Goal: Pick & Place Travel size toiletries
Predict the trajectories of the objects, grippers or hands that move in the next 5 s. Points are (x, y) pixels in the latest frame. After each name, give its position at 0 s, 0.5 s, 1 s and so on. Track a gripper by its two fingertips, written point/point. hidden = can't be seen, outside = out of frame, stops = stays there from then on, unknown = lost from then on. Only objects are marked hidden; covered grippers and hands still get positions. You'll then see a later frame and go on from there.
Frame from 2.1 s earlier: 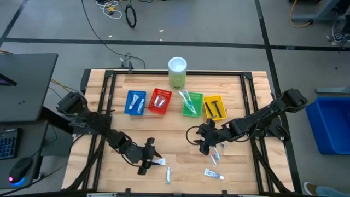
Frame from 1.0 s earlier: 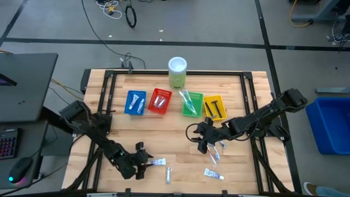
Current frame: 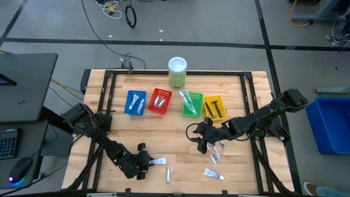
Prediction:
white toothpaste tube: (156, 161) (156, 145) (143, 106) (137, 101) stops
robot's left gripper: (154, 160)/(154, 165) (155, 146)/(156, 150) (138, 106)/(141, 108) (132, 101)/(136, 102) (133, 99)/(136, 101) (136, 100)/(141, 102) (157, 110)/(160, 114) (169, 142)/(169, 148) (173, 168)/(174, 175) (165, 170)/(168, 176) (164, 170)/(168, 177)

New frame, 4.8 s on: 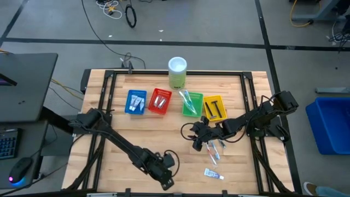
robot's left gripper: (167, 171)/(170, 178) (166, 169)/(170, 176) (167, 170)/(169, 177) (169, 177)/(171, 184) (166, 176)/(167, 183) (160, 155)/(161, 157) (153, 116)/(154, 117) (162, 101)/(163, 102) (158, 98)/(160, 100) (158, 100)/(160, 102) (157, 99)/(160, 102)

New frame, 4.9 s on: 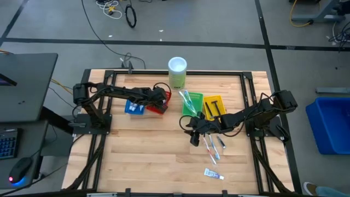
wrapped red toothbrush: (209, 151) (209, 151) (209, 151) (209, 151) hidden (208, 150) (198, 145) (185, 120) (186, 110) (190, 104) (193, 101)
robot's left gripper: (157, 100)/(160, 102) (160, 98)/(164, 102) (163, 117)/(166, 122) stops
robot's right gripper: (185, 132)/(186, 126) (184, 132)/(186, 126) (184, 133)/(186, 128) (204, 150)/(207, 144) (208, 152)/(210, 146) (206, 150)/(206, 150) (195, 150)/(195, 149) (180, 121)/(180, 121) (182, 99)/(183, 98) (190, 97)/(191, 96) (189, 98)/(193, 95)

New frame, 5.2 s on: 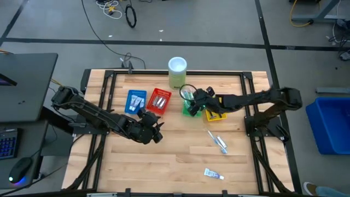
white toothpaste tube: (213, 174) (213, 174) (213, 174) (213, 174) (213, 174) (213, 174) (202, 156) (191, 139) (183, 128) (176, 120) (176, 120)
robot's left gripper: (160, 117)/(164, 122) (160, 116)/(164, 121) (161, 116)/(164, 121) (161, 118)/(164, 123) (165, 123)/(168, 128) (166, 122)/(168, 128) (167, 122)/(169, 128) (169, 123)/(173, 127) (170, 117)/(174, 120) stops
robot's right gripper: (189, 100)/(194, 96) (197, 128)/(199, 122) (209, 151)/(211, 145) (212, 168)/(211, 161) (218, 179)/(217, 171) (217, 177)/(216, 170) (211, 169)/(211, 166) (191, 138)/(192, 135) (182, 128)/(183, 125) (178, 122)/(179, 118) (176, 123)/(177, 119)

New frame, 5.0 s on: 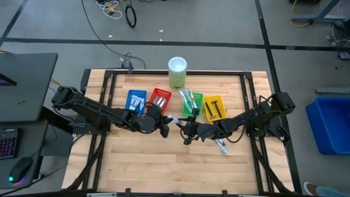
white toothpaste tube: (176, 120) (161, 113) (146, 104) hidden hidden hidden hidden (136, 102) stops
robot's left gripper: (172, 118)/(172, 119) (162, 113)/(162, 113) (138, 95)/(138, 95) (135, 98)/(135, 98) (134, 98)/(136, 98) (135, 100)/(140, 101) (163, 116)/(165, 120) (173, 141)/(172, 146) (161, 129)/(161, 134) (163, 139)/(162, 143) (163, 137)/(162, 141)
robot's right gripper: (176, 123)/(177, 119) (184, 128)/(187, 120) (186, 130)/(189, 122) (186, 130)/(188, 123) (186, 130)/(189, 123) (186, 130)/(189, 124) (186, 134)/(188, 126) (199, 143)/(202, 136) (219, 146)/(222, 140) (218, 146)/(221, 141) (216, 147)/(218, 142)

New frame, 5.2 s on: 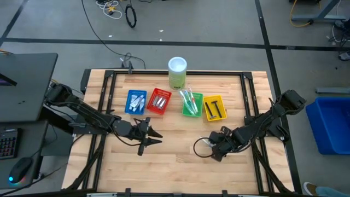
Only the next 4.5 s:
wrapped blue toothbrush: (215, 146) (214, 145) hidden hidden (195, 111) (192, 107) (189, 102) stops
robot's left gripper: (163, 137)/(162, 141) (163, 137)/(162, 141) (163, 136)/(162, 140) (163, 134)/(163, 138) (163, 133)/(163, 137) (163, 133)/(163, 137) (163, 133)/(163, 137) (163, 133)/(163, 138) (164, 128)/(164, 133) (164, 122)/(165, 128)
robot's right gripper: (213, 147)/(215, 141) (210, 147)/(212, 141) (207, 146)/(207, 145) (193, 123)/(193, 123) (189, 106)/(189, 106) (189, 100)/(189, 100) (188, 101)/(191, 98) (201, 126)/(203, 122) (220, 147)/(223, 141) (221, 147)/(223, 142)

